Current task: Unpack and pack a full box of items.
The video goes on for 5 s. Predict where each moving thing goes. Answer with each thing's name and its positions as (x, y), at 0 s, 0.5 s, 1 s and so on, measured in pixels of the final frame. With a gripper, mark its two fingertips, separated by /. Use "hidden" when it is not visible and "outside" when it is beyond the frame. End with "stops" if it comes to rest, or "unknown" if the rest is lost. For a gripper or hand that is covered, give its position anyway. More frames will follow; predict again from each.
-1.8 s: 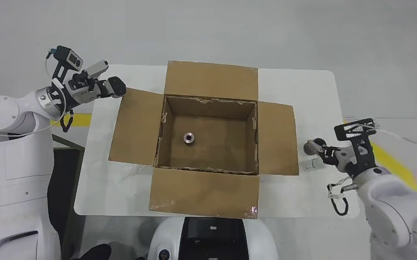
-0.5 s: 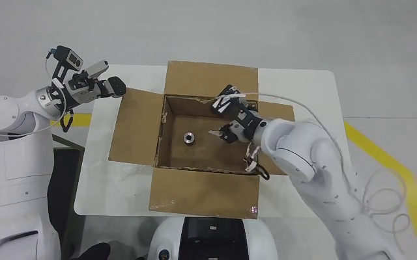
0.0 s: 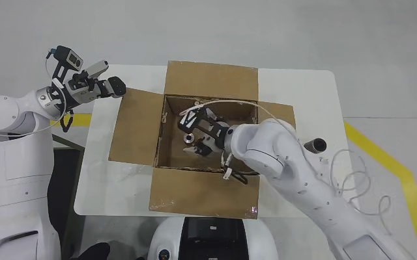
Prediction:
small silver metal cylinder: (189, 138) (189, 138) (189, 138) (189, 138) (188, 137) (186, 133) (197, 123) (221, 113) (261, 117) (300, 129) (327, 143)
robot's right gripper: (184, 153)/(208, 114) (176, 159)/(197, 123) (175, 161)/(192, 126) (176, 162)/(192, 128) (179, 151)/(191, 131) (179, 139)/(184, 130) (185, 129)/(191, 120) (207, 116)/(215, 107) (251, 118)/(262, 109) (289, 130)/(300, 123) (311, 146)/(323, 141)

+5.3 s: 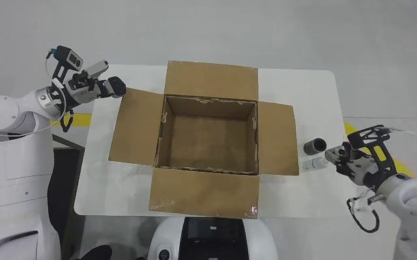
small silver metal cylinder: (338, 152) (358, 165) (358, 178) (338, 181) (326, 179) (322, 181) (321, 183) stops
robot's right gripper: (326, 151)/(338, 148) (356, 162)/(370, 160) (347, 174)/(360, 175) (329, 178)/(340, 178) (317, 177)/(328, 177) (313, 178)/(325, 178) (308, 178)/(328, 179) (314, 180)/(355, 181) (307, 190)/(347, 192) (299, 184)/(332, 185) (311, 181)/(322, 182)

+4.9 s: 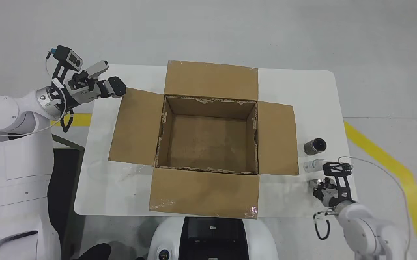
small silver metal cylinder: (319, 184) (321, 181) (343, 170) (341, 135) (286, 125) (242, 125) (217, 124) (204, 130) (193, 136) (192, 141) (192, 141)
robot's right gripper: (308, 182)/(324, 182) (313, 179)/(324, 179) (337, 167)/(350, 167) (331, 128)/(346, 125) (272, 124)/(284, 119) (227, 127)/(238, 121) (206, 129)/(216, 122) (191, 135)/(199, 128) (185, 142)/(192, 135) (182, 147)/(194, 134) (179, 140)/(201, 120)

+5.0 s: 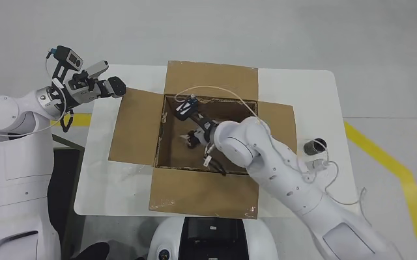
robot's right gripper: (179, 140)/(201, 120) (193, 129)/(219, 110) (250, 123)/(288, 107) (295, 131)/(343, 121) (341, 148)/(394, 146) (348, 165)/(402, 166) (335, 171)/(385, 171) (318, 170)/(362, 167) (305, 171)/(346, 167) (298, 167)/(336, 163) (307, 162)/(323, 161)

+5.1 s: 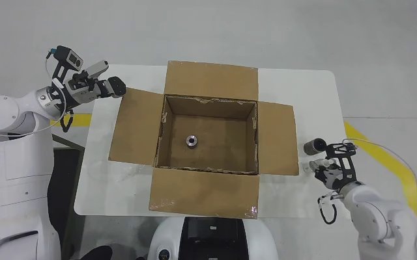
clear spray bottle with white cap: (318, 165) (332, 155) (326, 130) (286, 115) (243, 115) (212, 122) (204, 136) (210, 131) stops
robot's right gripper: (310, 162)/(322, 161) (323, 153)/(336, 151) (316, 127)/(329, 124) (276, 113)/(288, 107) (230, 110)/(241, 103) (204, 122)/(214, 114) (195, 138)/(204, 129) (201, 132)/(210, 124) (202, 133)/(211, 125) (192, 141)/(220, 117) (188, 126)/(222, 98)

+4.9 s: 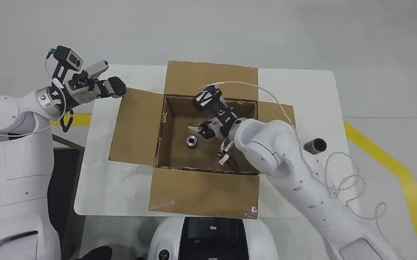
dark cylindrical can: (315, 146) hidden hidden (315, 146) (315, 146) (315, 146) (315, 146) (314, 146) (314, 146) (319, 139) (316, 128)
robot's right gripper: (187, 131)/(219, 103) (210, 115)/(249, 91) (249, 117)/(289, 97) (292, 126)/(337, 112) (317, 145)/(360, 136) (309, 156)/(347, 150) (296, 156)/(331, 148) (292, 151)/(328, 143) (298, 147)/(316, 144) (310, 141)/(325, 138) (319, 122)/(337, 118)

